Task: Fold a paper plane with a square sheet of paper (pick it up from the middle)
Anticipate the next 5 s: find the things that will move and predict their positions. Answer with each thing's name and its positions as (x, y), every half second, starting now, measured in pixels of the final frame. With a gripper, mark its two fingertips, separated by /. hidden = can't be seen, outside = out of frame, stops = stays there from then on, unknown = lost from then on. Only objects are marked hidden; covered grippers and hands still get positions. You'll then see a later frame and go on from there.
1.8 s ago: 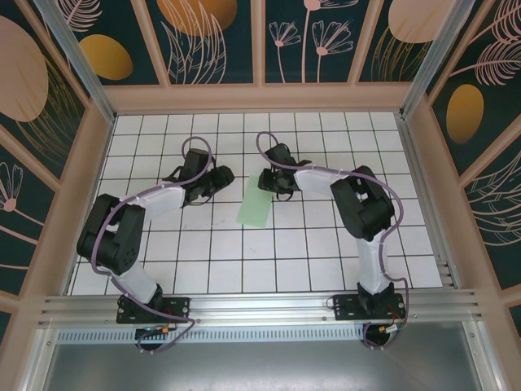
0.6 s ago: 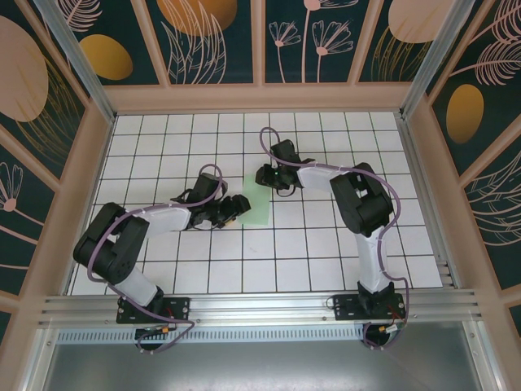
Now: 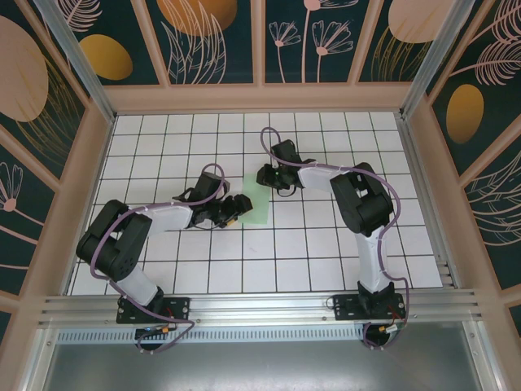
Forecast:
robot's left gripper: (238, 218)/(251, 208) (244, 207)/(256, 199) (248, 203)/(260, 195) (248, 204)/(259, 197) (248, 202)/(256, 196) (248, 200)/(254, 196) (248, 201)/(254, 197) (252, 202)/(258, 199) (257, 201)/(263, 198) stops
robot's right gripper: (260, 180)/(266, 182) (260, 181)/(266, 182) (261, 181)/(266, 182) (260, 181)/(265, 183) (265, 193)/(271, 195) (260, 198)/(265, 200) (261, 199)/(261, 199) (264, 200)/(265, 200) stops

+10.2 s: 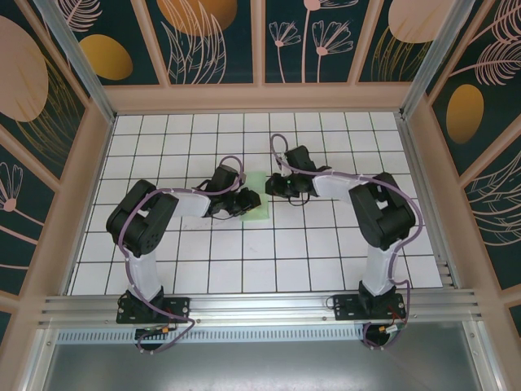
robot's left gripper: (256, 206)/(260, 203) (255, 205)/(259, 203) (255, 205)/(259, 203) (255, 205)/(259, 203) (255, 205)/(259, 203) (255, 205)/(258, 203) (255, 205)/(258, 202) (248, 200)/(251, 197) (235, 189)/(239, 186) (258, 193)/(260, 192) (259, 203)/(260, 203)
robot's right gripper: (267, 190)/(270, 191) (264, 207)/(264, 207) (264, 214)/(264, 214) stops

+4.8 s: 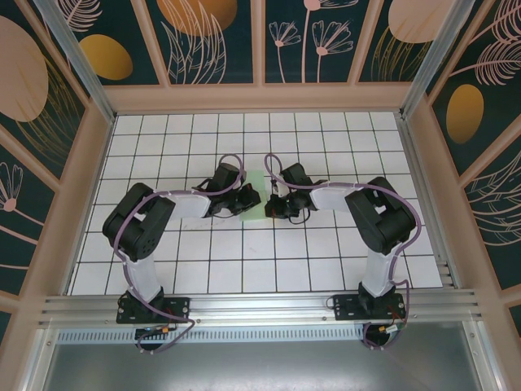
robot's left gripper: (259, 201)/(260, 201) (255, 204)/(256, 203) (246, 198)/(247, 198) stops
robot's right gripper: (267, 215)/(268, 215) (267, 215)/(268, 215) (267, 215)/(268, 215) (257, 204)/(257, 204) (254, 205)/(254, 205) (255, 206)/(255, 206) (265, 212)/(265, 212) (257, 202)/(257, 202) (253, 207)/(253, 207) (263, 215)/(263, 215) (267, 213)/(267, 213)

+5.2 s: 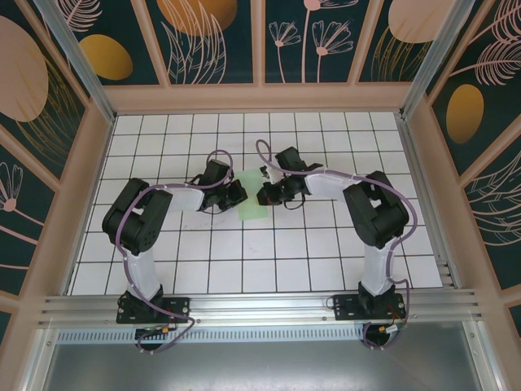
robot's left gripper: (244, 197)/(245, 197) (244, 197)/(245, 197) (244, 197)/(247, 195) (236, 191)/(241, 188) (242, 192)/(247, 189) (240, 199)/(247, 193) (240, 202)/(249, 194) (242, 202)/(250, 195) (244, 202)/(250, 197) (246, 200)/(249, 198) (245, 185)/(246, 185)
robot's right gripper: (258, 203)/(258, 203) (264, 211)/(264, 211) (264, 197)/(264, 198) (259, 197)/(260, 197) (260, 197)/(260, 198) (260, 198)/(261, 198) (260, 201)/(261, 201) (258, 206)/(258, 206) (258, 206)/(260, 208) (266, 192)/(270, 196) (283, 179)/(291, 185)

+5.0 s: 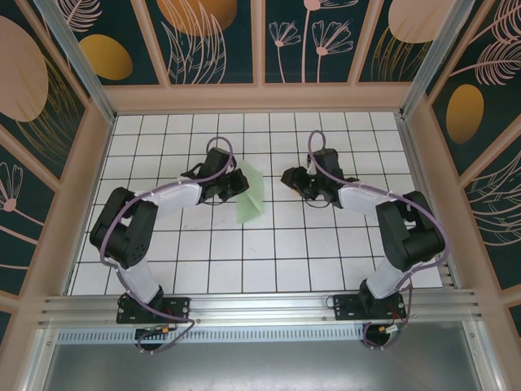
light green folded paper: (250, 191) (221, 163) (209, 173) (217, 179) (227, 181) (243, 183) (246, 184) (246, 185) (262, 203) stops
robot's left gripper: (245, 186)/(246, 186) (223, 152)/(225, 152) (223, 167)/(225, 167) (236, 179)/(239, 180) (247, 182)/(255, 183) (250, 153)/(270, 152) (189, 176)/(213, 164) (187, 180)/(209, 166) (202, 179)/(219, 168) (243, 182)/(250, 177) (255, 186)/(261, 182)
robot's right gripper: (282, 179)/(291, 186) (298, 162)/(317, 175) (310, 160)/(329, 176) (314, 160)/(334, 177) (314, 160)/(334, 176) (306, 153)/(325, 166) (242, 166)/(253, 169) (232, 177)/(242, 180) (245, 199)/(255, 198) (266, 188)/(280, 193) (277, 200)/(291, 209)

